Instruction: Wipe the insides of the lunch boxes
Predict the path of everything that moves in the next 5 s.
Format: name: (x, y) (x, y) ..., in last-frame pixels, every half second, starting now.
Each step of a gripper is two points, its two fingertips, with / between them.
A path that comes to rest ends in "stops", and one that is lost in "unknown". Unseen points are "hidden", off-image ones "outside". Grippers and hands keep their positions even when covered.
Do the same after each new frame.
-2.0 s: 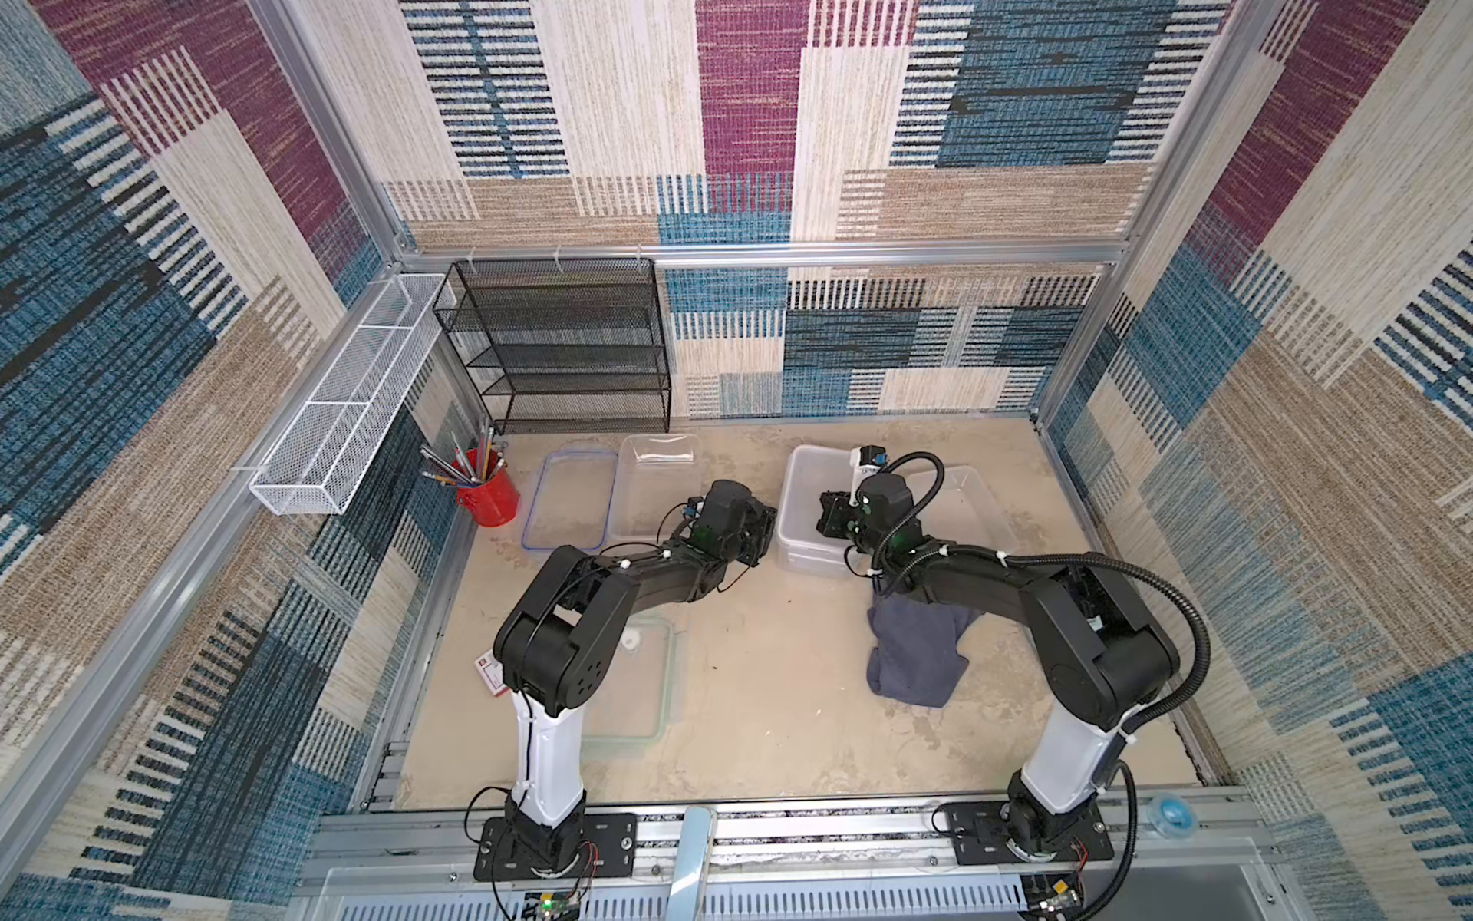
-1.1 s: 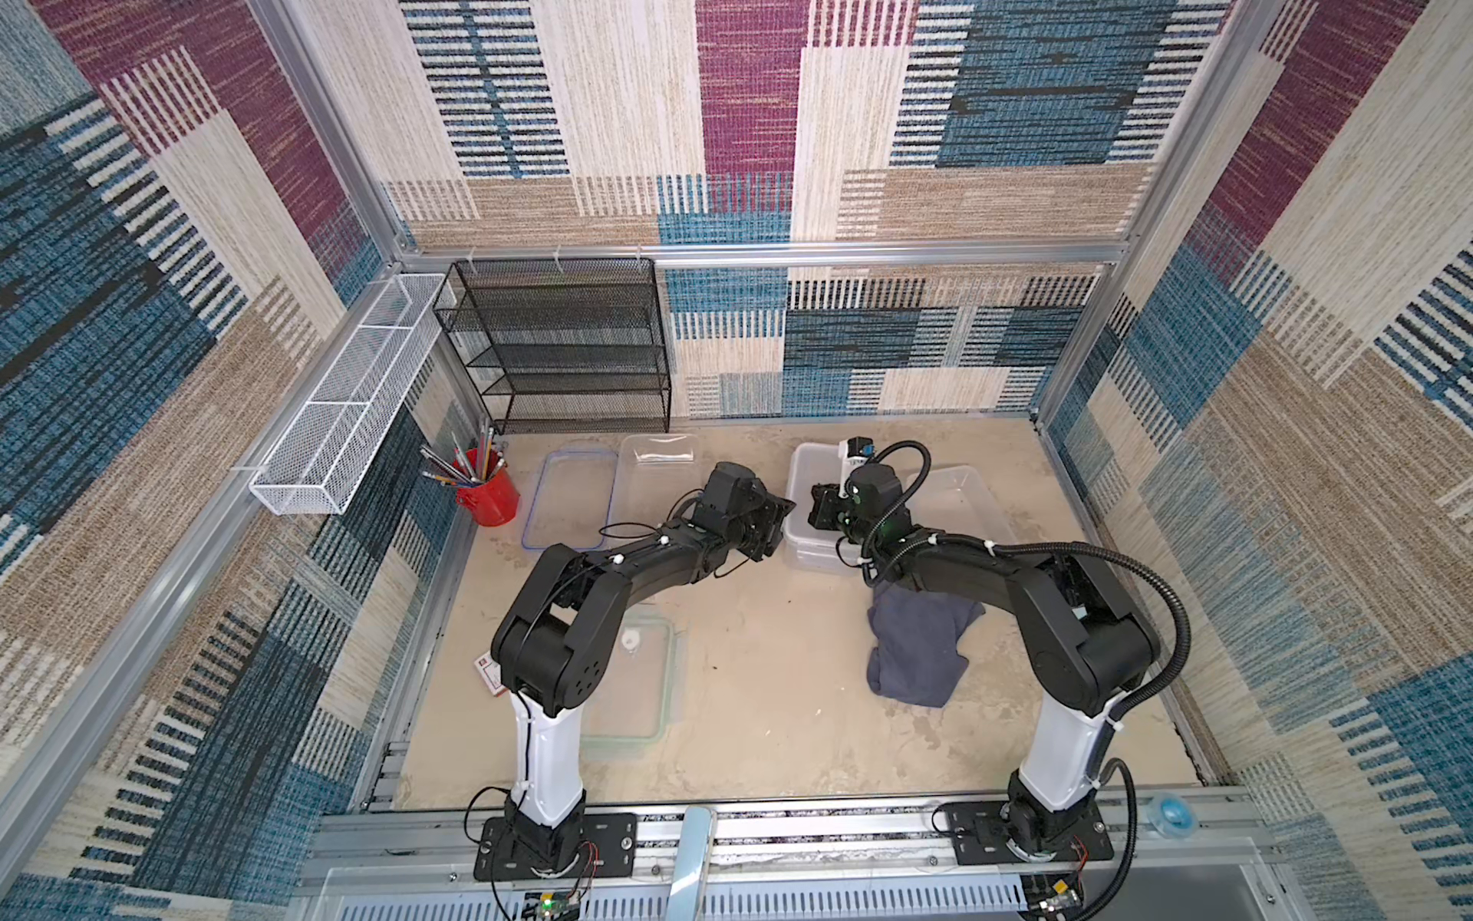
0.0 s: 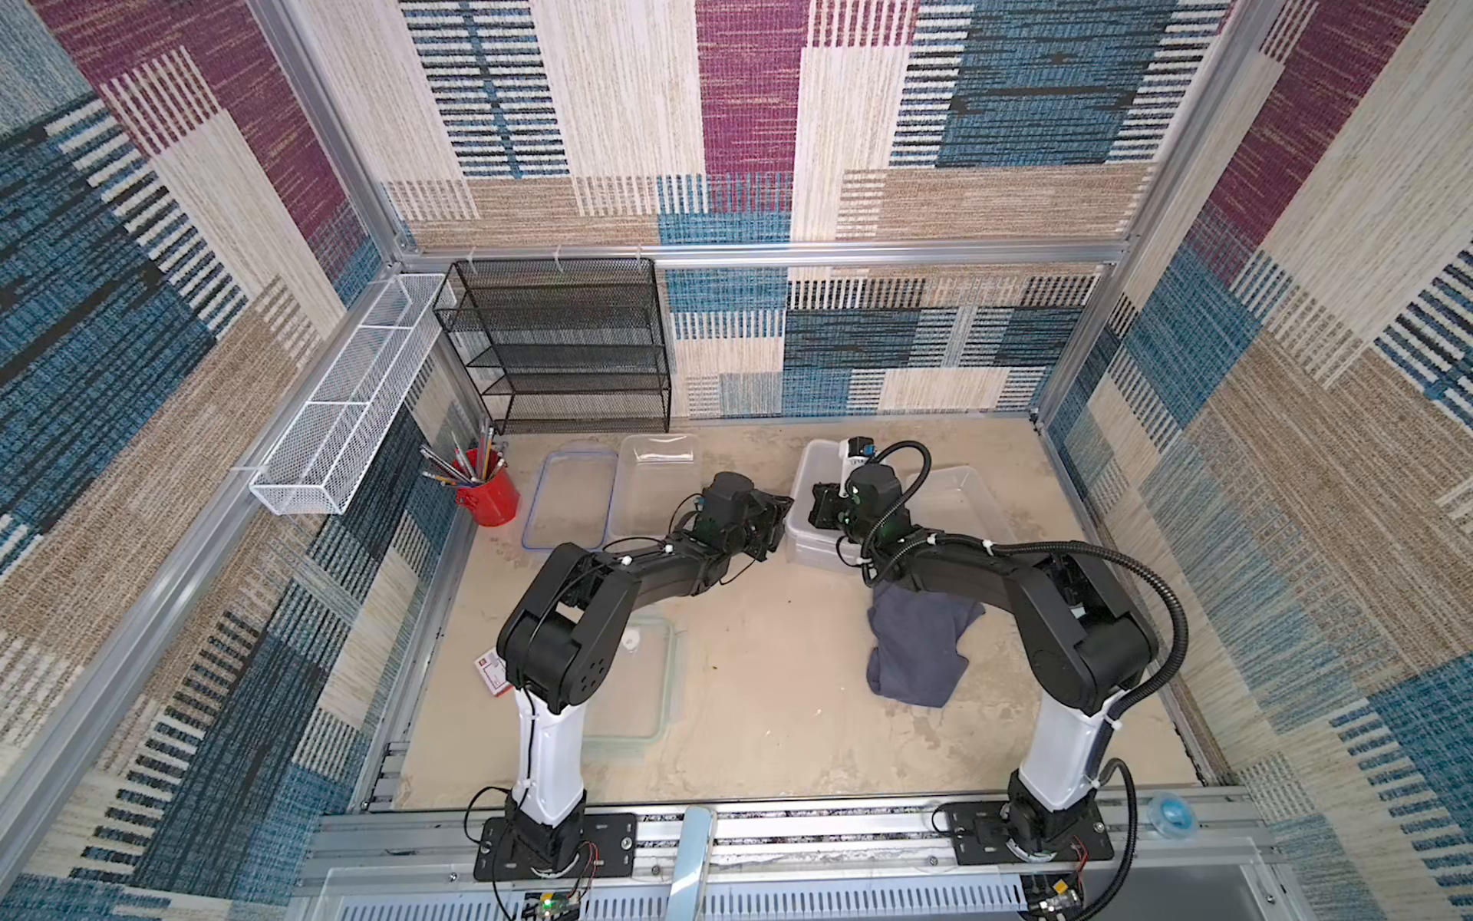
robot's right gripper: (815, 500)/(815, 500) (816, 499)/(816, 499) (810, 494)/(811, 494) (812, 487)/(839, 488) (818, 480)/(854, 481) (819, 481)/(851, 482) (814, 479)/(842, 481) (810, 483)/(838, 486) stops

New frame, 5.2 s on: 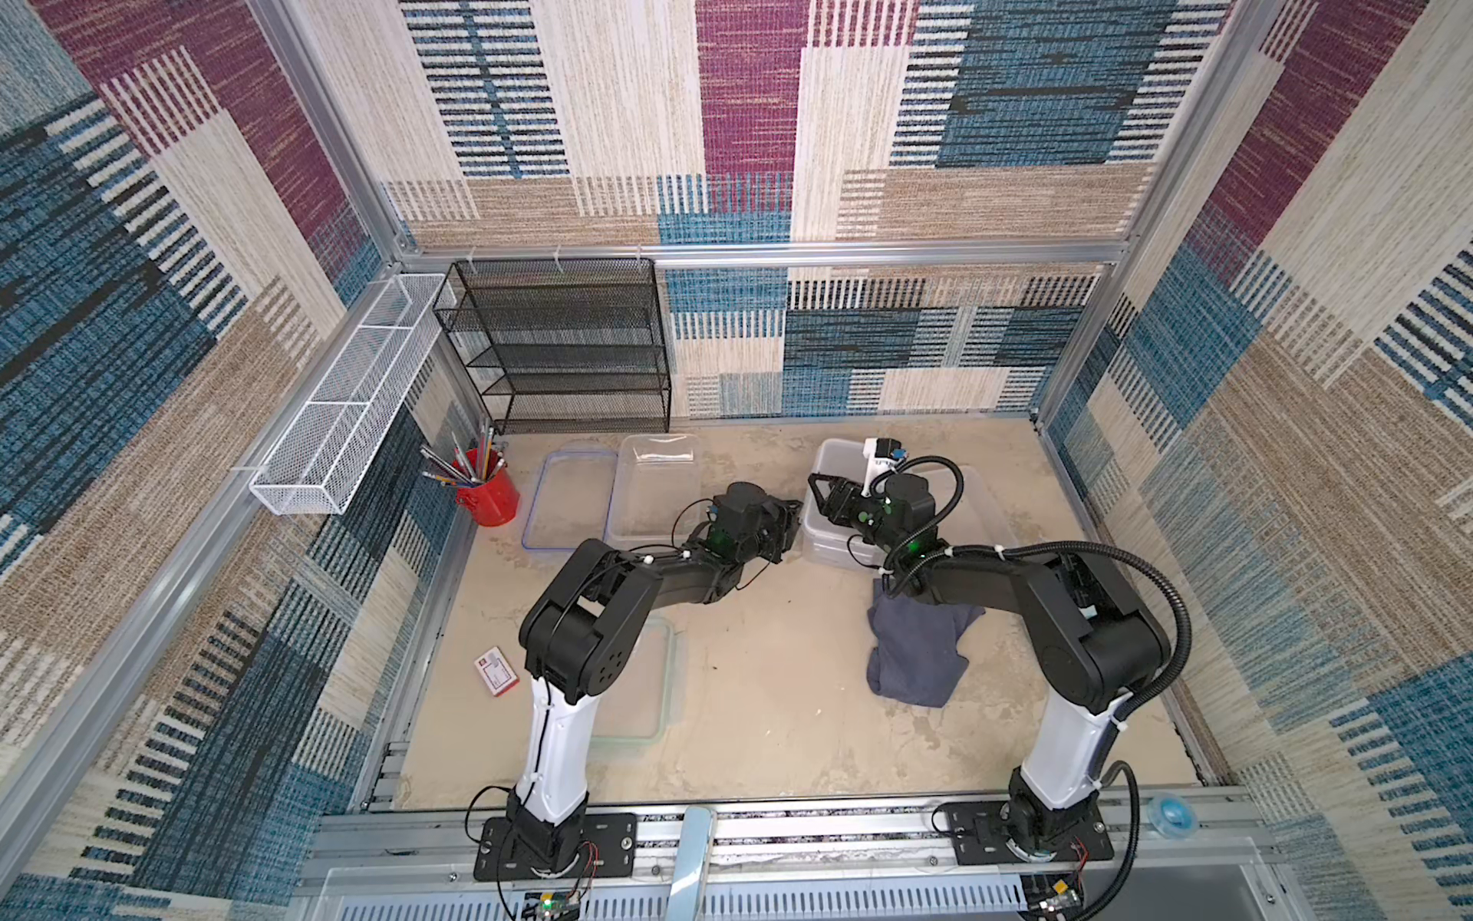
robot's left gripper: (802, 517)/(804, 503) (801, 511)/(805, 493) (805, 516)/(812, 496) (806, 510)/(809, 496) (807, 498)/(809, 493) (798, 507)/(804, 492) (794, 479)/(805, 463) (807, 503)/(817, 488) (812, 503)/(822, 487) (811, 501)/(820, 485) (782, 497)/(794, 481)
robot's right gripper: (811, 490)/(830, 494) (811, 490)/(830, 494) (811, 488)/(830, 493) (812, 489)/(830, 493) (812, 489)/(828, 493) (811, 485)/(833, 492) (875, 496)/(920, 513) (874, 522)/(914, 543) (880, 504)/(904, 520) (899, 514)/(900, 514) (897, 520)/(899, 521)

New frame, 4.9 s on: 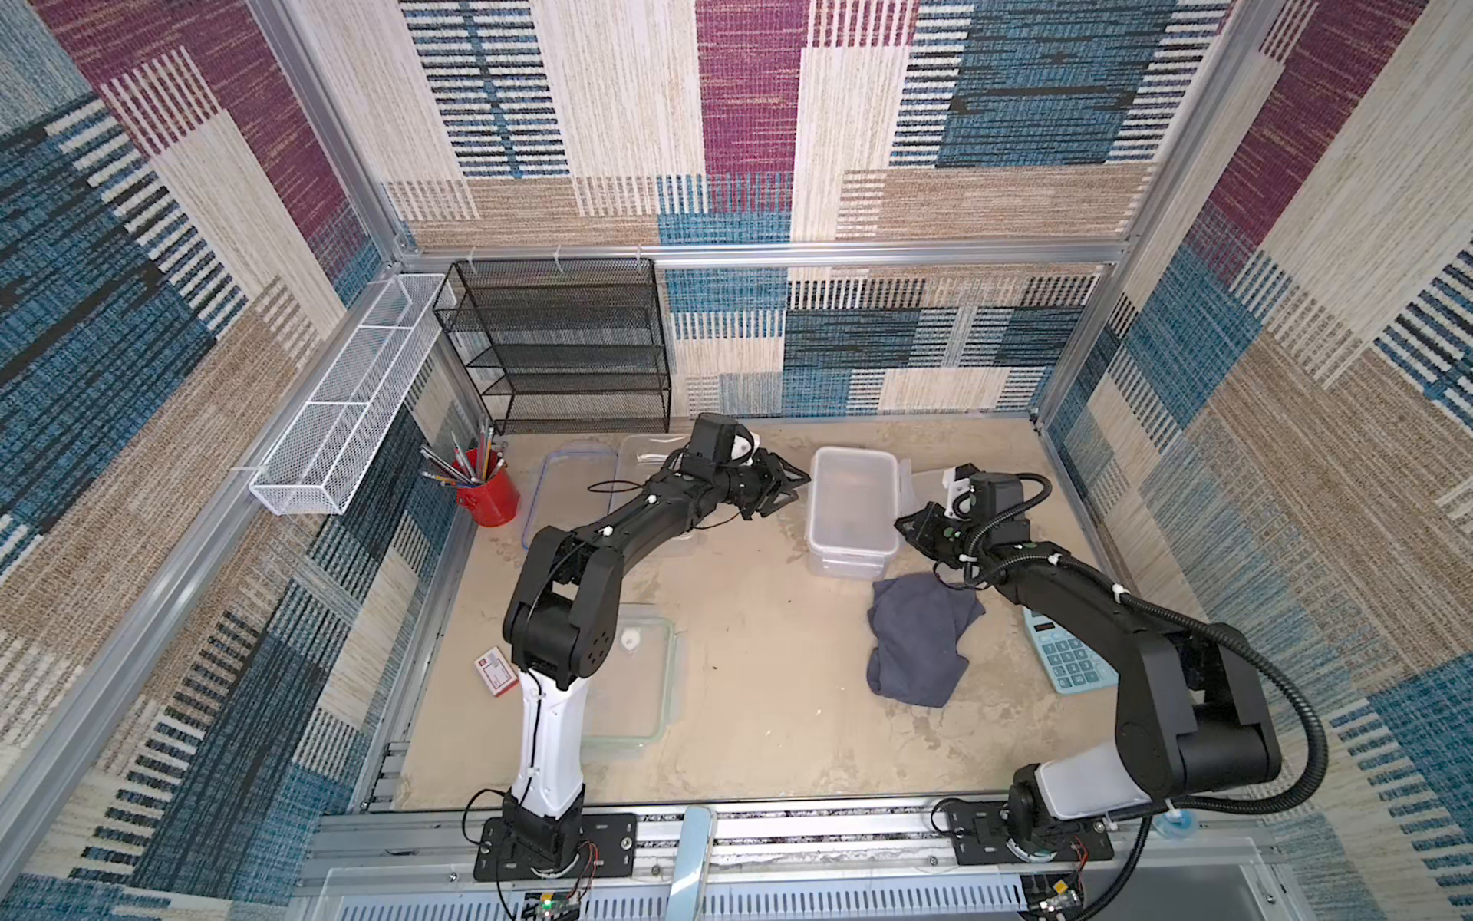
clear plastic lunch box: (854, 516) (868, 520) (824, 532) (808, 529) (804, 528) (812, 534) (808, 535) (808, 525) (808, 515) stops
clear lid with white rim: (854, 502) (861, 511) (815, 525) (804, 519) (802, 517) (810, 525) (806, 526) (806, 514) (807, 503) stops
robot's left gripper: (796, 494)/(808, 478) (773, 507)/(786, 491) (766, 484)/(780, 469) (759, 447)/(773, 435) (753, 463)/(768, 453) (751, 490)/(766, 479) (746, 501)/(760, 487) (746, 514)/(760, 500) (728, 517)/(748, 497) (734, 523)/(747, 497) (746, 523)/(756, 492)
robot's right gripper: (898, 522)/(900, 524) (896, 512)/(898, 513) (862, 517)/(863, 519) (848, 507)/(861, 513) (858, 500)/(892, 512) (844, 558)/(872, 579) (832, 532)/(859, 558) (839, 479)/(872, 501) (878, 470)/(924, 489) (838, 477)/(839, 477) (823, 502)/(823, 502)

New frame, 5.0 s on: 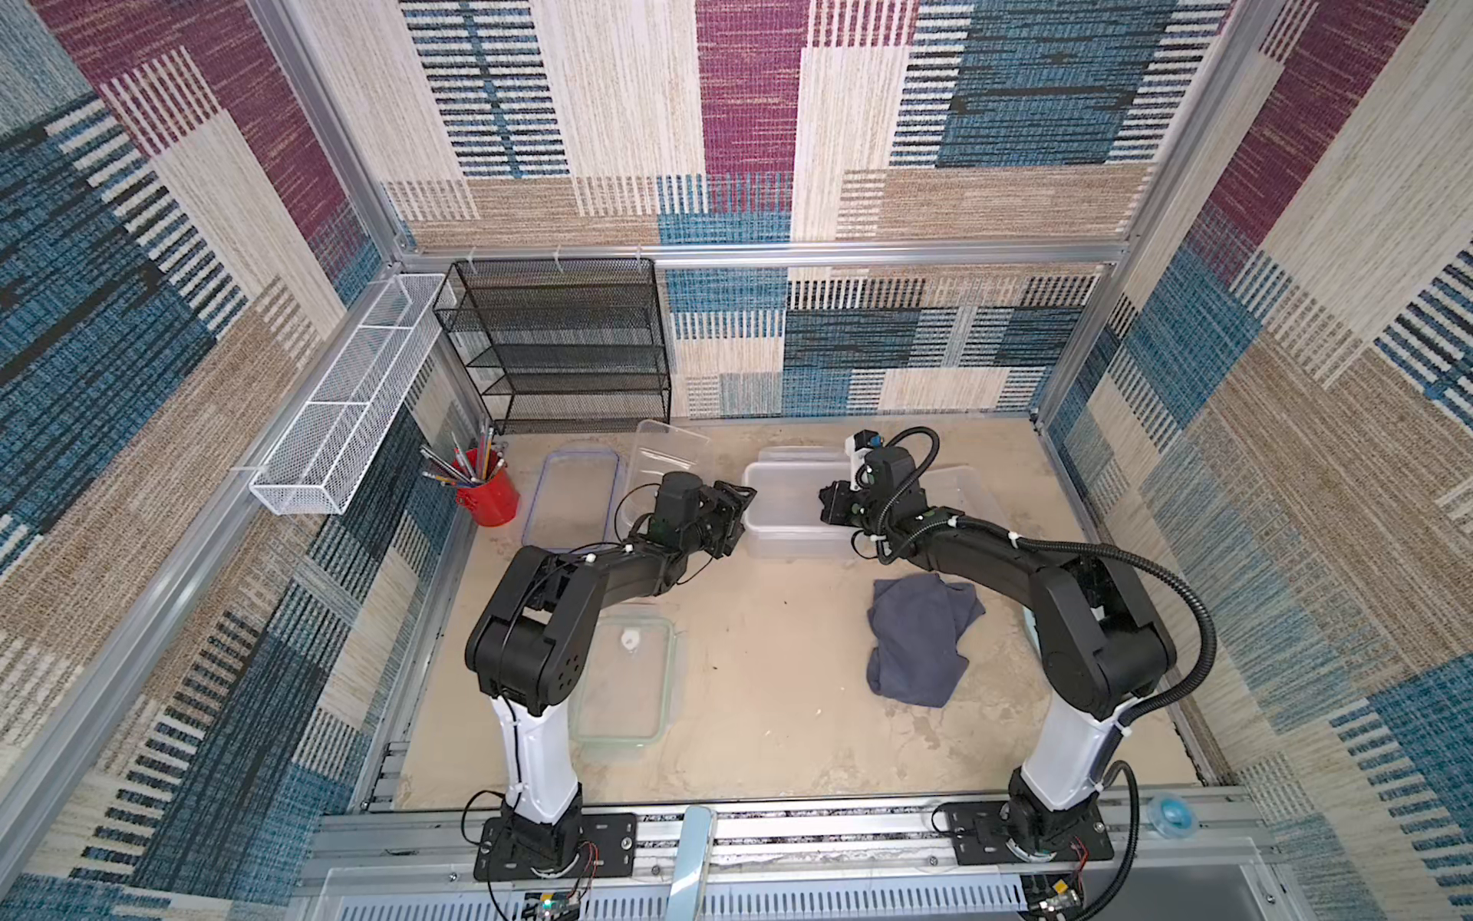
robot's left gripper: (746, 523)/(756, 492) (746, 515)/(753, 491) (753, 508)/(758, 492) (750, 507)/(757, 491) (746, 504)/(756, 490) (741, 496)/(751, 486) (723, 494)/(739, 478) (731, 533)/(743, 509) (736, 527)/(745, 501) (750, 504)/(755, 478) (754, 500)/(758, 472)

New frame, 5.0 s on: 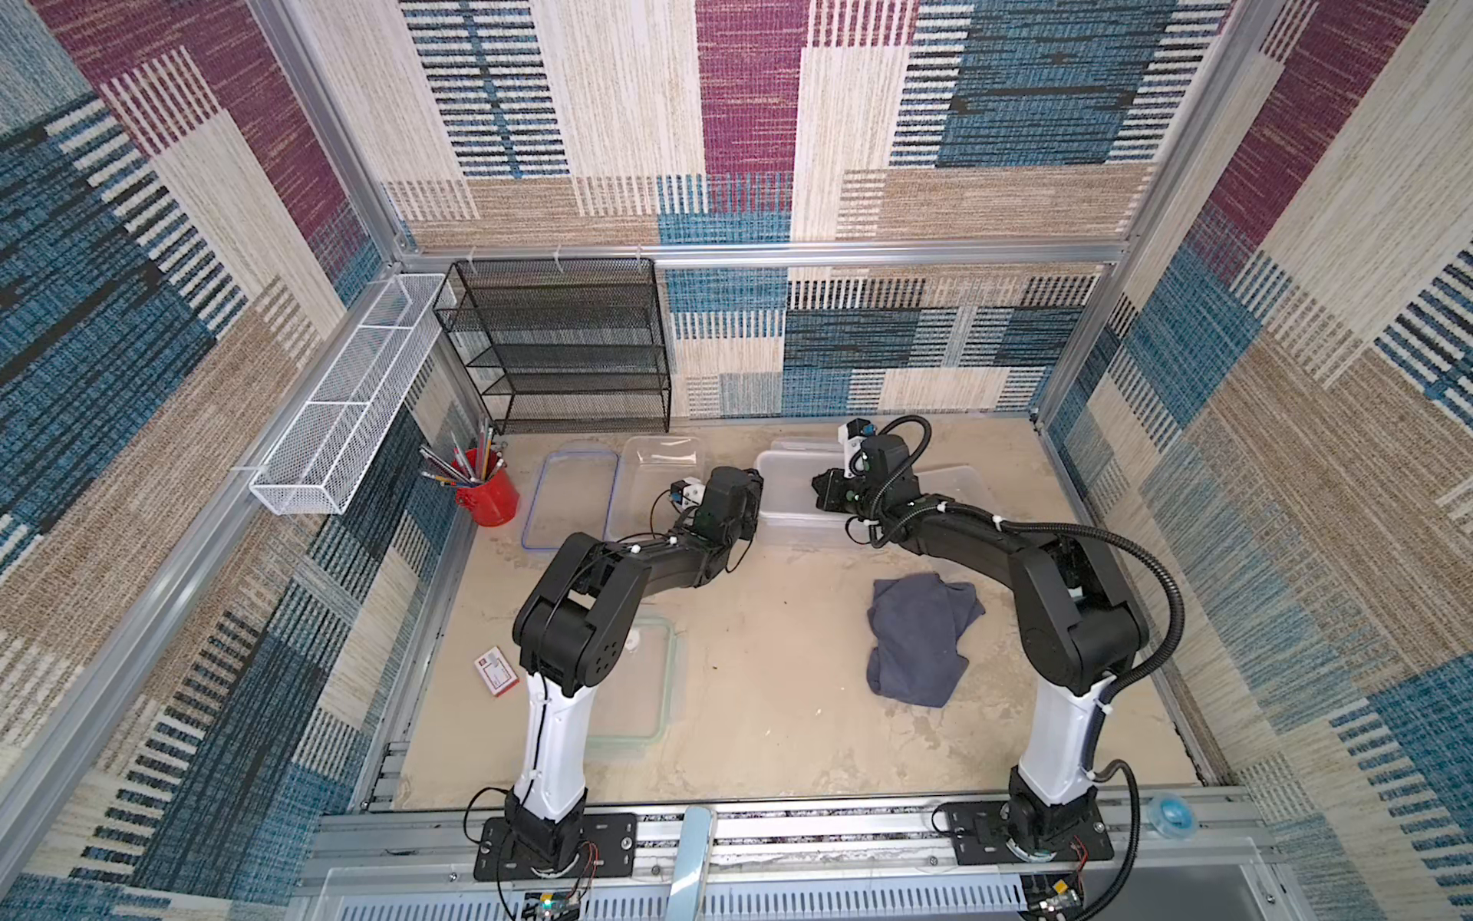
clear plastic lunch box: (817, 502) (817, 502) (813, 502) (815, 502) (815, 502) (817, 501) (821, 500) (825, 503) (826, 508) (805, 521) (780, 530)
clear lid with white rim: (819, 484) (819, 481) (815, 485) (817, 486) (817, 484) (821, 486) (826, 488) (833, 487) (838, 488) (836, 504) (833, 523)
robot's left gripper: (754, 500)/(758, 472) (750, 492)/(751, 477) (742, 494)/(746, 478) (747, 498)/(755, 471) (752, 487)/(756, 469) (749, 482)/(752, 475) (758, 468)/(761, 464) (767, 468)/(770, 465) (784, 467)/(786, 466) (795, 511)/(799, 514) (802, 517)/(806, 521)
robot's right gripper: (814, 491)/(815, 491) (815, 491)/(816, 491) (815, 494)/(815, 494) (813, 495)/(813, 495) (814, 493)/(814, 493) (810, 497)/(810, 497) (811, 477)/(845, 479) (840, 475)/(879, 477) (870, 468)/(911, 471) (886, 468)/(927, 473) (899, 469)/(940, 474)

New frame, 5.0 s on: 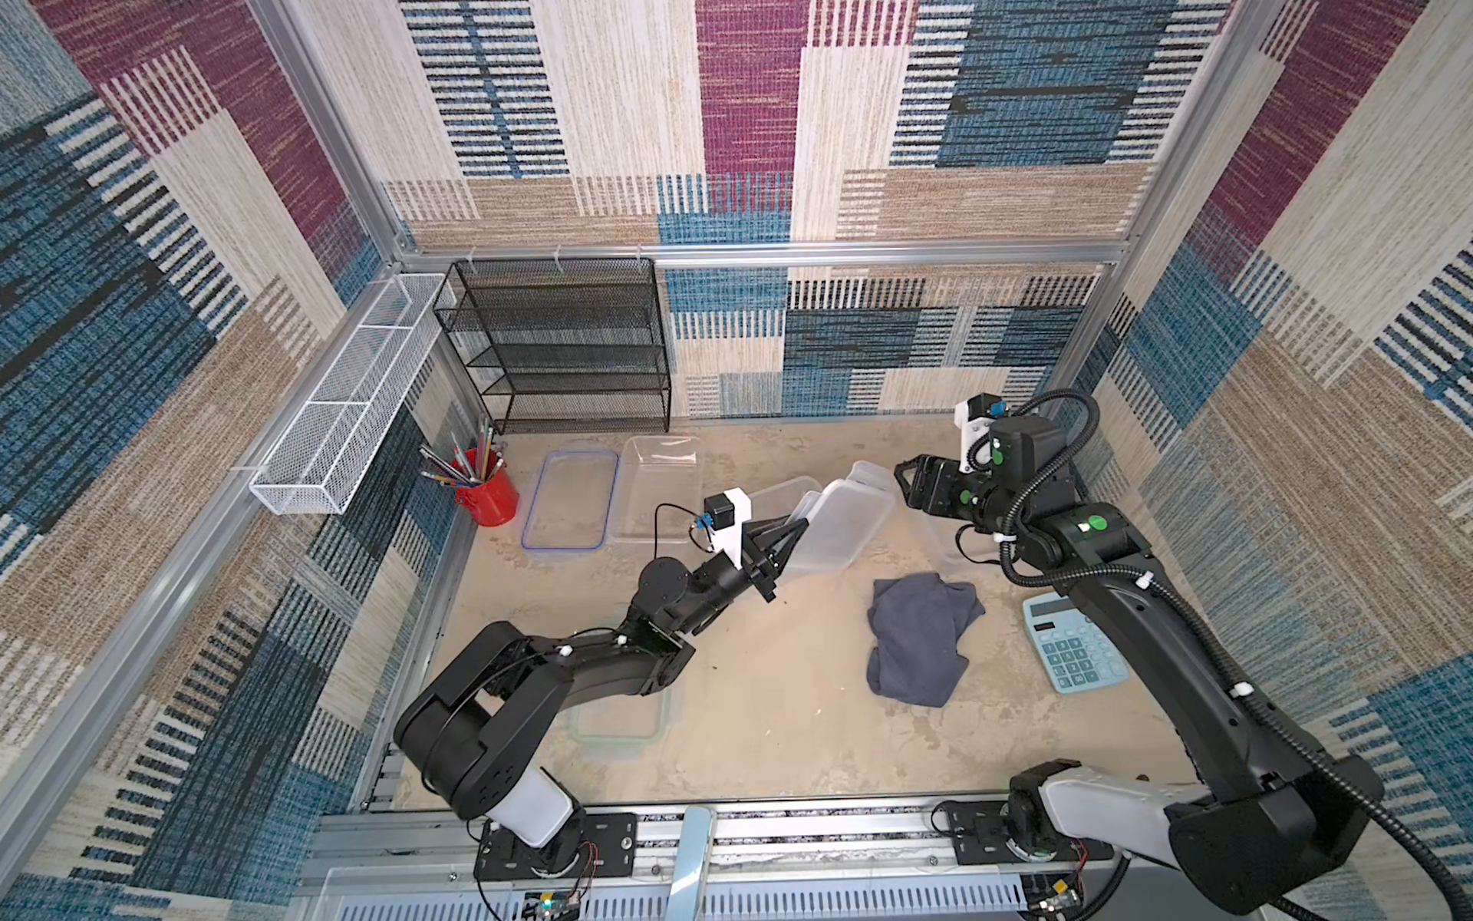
clear lid with white rim: (833, 523) (826, 493) (797, 599) (796, 670) (780, 667) (774, 678) (769, 689) stops
dark blue-grey cloth: (921, 635) (921, 635) (920, 636) (914, 638) (902, 611) (890, 545) (877, 478) (825, 433) (764, 451) (773, 526) (773, 539)
robot's left gripper: (802, 517)/(806, 521) (788, 481)/(794, 486) (769, 591)/(774, 599) (792, 649)/(796, 656) (802, 695)/(805, 702) (796, 698)/(817, 752) (724, 530)/(776, 559) (689, 524)/(720, 514) (713, 550)/(732, 541) (717, 557)/(729, 552) (738, 538)/(742, 537)
robot's right gripper: (899, 469)/(940, 474) (917, 543)/(962, 553) (907, 601)/(962, 618) (888, 625)/(937, 637) (906, 596)/(908, 596) (915, 538)/(917, 539) (906, 424)/(908, 424) (827, 294)/(828, 294) (764, 394)/(764, 394) (775, 502)/(776, 502) (746, 521)/(747, 521)

